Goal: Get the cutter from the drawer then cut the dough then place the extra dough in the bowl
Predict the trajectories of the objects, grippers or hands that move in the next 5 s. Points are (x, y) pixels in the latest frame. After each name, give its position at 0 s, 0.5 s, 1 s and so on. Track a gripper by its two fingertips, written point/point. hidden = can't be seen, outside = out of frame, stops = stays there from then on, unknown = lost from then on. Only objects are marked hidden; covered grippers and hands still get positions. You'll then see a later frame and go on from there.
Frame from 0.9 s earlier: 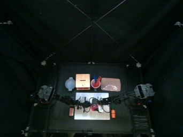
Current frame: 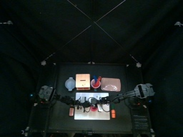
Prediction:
pink dough ring: (94, 108) (93, 107) (92, 106) (91, 106) (91, 106) (91, 106) (91, 106) (91, 106) (90, 101) (85, 92) (74, 85)
metal dough cutter: (94, 107) (98, 105) (101, 103) (103, 102) stops
robot's left gripper: (91, 103)/(91, 106) (91, 103)/(91, 106) (89, 102)/(89, 105) (89, 101)/(89, 104) (91, 100)/(90, 105) (92, 99)/(91, 105) (93, 99)/(92, 105) (92, 100)/(91, 104) (92, 98)/(91, 102) (85, 87)/(85, 91) (73, 81)/(74, 85)
robot's right gripper: (94, 108)/(94, 105) (98, 102)/(97, 100) (102, 103)/(102, 100) (101, 105)/(101, 99) stops

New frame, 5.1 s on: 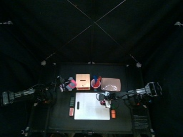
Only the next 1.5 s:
robot's left gripper: (71, 80)/(72, 84) (71, 80)/(72, 83) (70, 79)/(72, 84) (75, 83)/(76, 89)
robot's right gripper: (101, 105)/(101, 99) (101, 105)/(100, 99) (100, 105)/(100, 99) (97, 100)/(97, 94)

